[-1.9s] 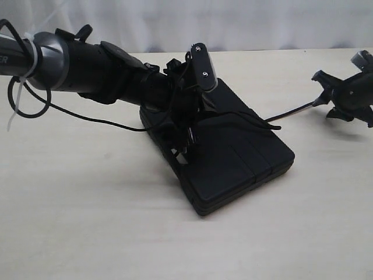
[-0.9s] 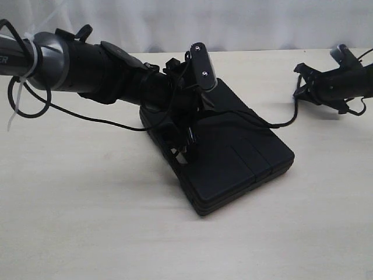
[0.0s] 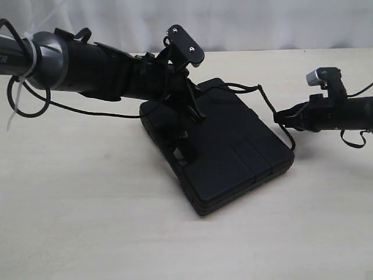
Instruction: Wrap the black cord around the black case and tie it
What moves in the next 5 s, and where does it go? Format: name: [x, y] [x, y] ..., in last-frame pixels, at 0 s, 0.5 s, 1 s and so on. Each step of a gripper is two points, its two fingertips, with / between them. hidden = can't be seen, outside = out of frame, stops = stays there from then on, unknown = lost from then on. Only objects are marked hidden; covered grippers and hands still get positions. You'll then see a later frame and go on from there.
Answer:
robot's left gripper: [197, 91]/[198, 92] [196, 91]/[197, 91] [195, 82]/[195, 83] [210, 89]/[211, 90] [221, 96]/[222, 97] [222, 97]/[222, 98] [223, 93]/[223, 94] [220, 80]/[220, 81] [235, 94]/[235, 95] [223, 86]/[223, 87] [217, 80]/[217, 81]
robot's right gripper: [275, 119]/[276, 119] [271, 128]/[272, 127] [270, 131]/[271, 130] [267, 119]/[268, 118] [270, 117]/[271, 117] [270, 123]/[271, 122] [270, 123]/[271, 123] [270, 123]/[271, 123] [269, 122]/[270, 121] [265, 118]/[266, 117] [265, 116]/[266, 116]

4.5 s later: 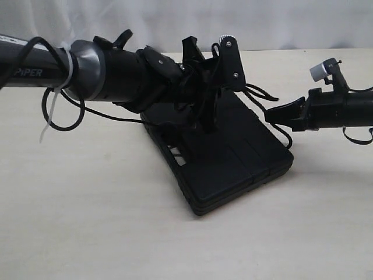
black cord: [238, 112] [237, 111] [237, 109] [239, 113] [241, 123] [239, 128] [240, 121] [240, 117] stops
robot's left gripper: [223, 86]/[223, 87] [217, 80]/[217, 81] [219, 84]/[219, 84] [234, 84]/[234, 85] [250, 114]/[250, 115] [248, 138]/[248, 139] [251, 106]/[240, 147] [215, 58]/[241, 86] [234, 51]/[256, 69] [236, 67]/[266, 72] [250, 73]/[274, 72]
robot's right gripper: [265, 118]/[266, 117] [265, 116]/[266, 116] [274, 118]/[275, 118] [274, 119]/[276, 118] [274, 118]/[276, 118] [273, 114]/[274, 113] [269, 108]/[270, 108] [259, 95]/[260, 94] stops

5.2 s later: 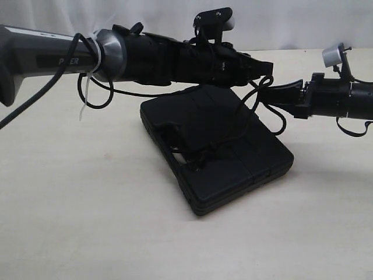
black plastic case: [214, 145] [214, 145] [208, 145] [199, 154] [195, 157] [197, 158] [200, 158] [204, 157] [207, 156] [214, 156] [217, 165]
black cord: [240, 117] [240, 116] [232, 123] [227, 123] [225, 123] [225, 124] [227, 123] [233, 117] [235, 113] [244, 113] [252, 125]
robot's left gripper: [254, 72]/[261, 72] [268, 48]/[269, 48] [283, 6]/[283, 7] outside [325, 7]/[325, 8] [294, 58]/[295, 64] [228, 102]/[227, 131] [219, 121]/[219, 147] [183, 105]/[189, 131] [180, 133]/[180, 134] [181, 146]/[181, 147]
robot's right gripper: [259, 97]/[259, 96] [256, 105]/[264, 98] [265, 102]/[276, 94] [264, 101]/[274, 93] [234, 101]/[243, 91] [244, 95]/[246, 94] [259, 94]/[260, 93] [277, 96]/[279, 95] [278, 96]/[280, 96] [304, 96]/[305, 96] [319, 98]/[332, 107]

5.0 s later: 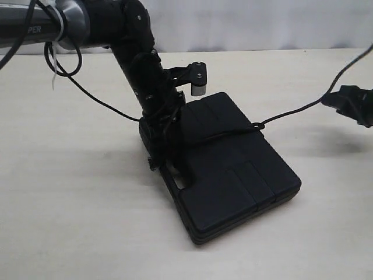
black plastic case: [217, 165] [214, 166] [214, 166] [205, 164] [169, 158] [153, 160] [153, 160] [152, 157] [143, 132] [150, 124] [150, 124]
black cord: [252, 125] [232, 129] [232, 129] [225, 128] [195, 125] [178, 121] [178, 121] [178, 120] [197, 107] [199, 101] [199, 101]
robot's left gripper: [181, 146]/[181, 147] [178, 132]/[178, 132] [184, 103]/[184, 103] [168, 54]/[168, 54] [168, 51]/[168, 51] [162, 53]/[162, 53] [124, 51]/[124, 51] [89, 81]/[89, 81] [81, 92]/[81, 92] [80, 89]/[80, 89] [20, 35]/[20, 35]
robot's right gripper: [319, 98]/[332, 107] [338, 86]/[344, 92] [316, 124]/[318, 124] [288, 183]/[290, 183] [211, 145]/[213, 145] [220, 138]/[222, 138] [220, 204]/[221, 202] [178, 226]/[180, 224] [131, 183]/[133, 182] [155, 156]/[156, 155] [235, 82]/[237, 80]

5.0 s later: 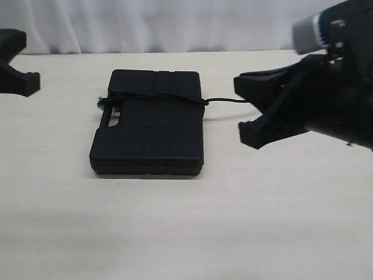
robot's left gripper: [20, 35]/[20, 35] outside outside outside outside outside outside outside outside outside outside
robot's right gripper: [235, 82]/[237, 80] outside outside stops

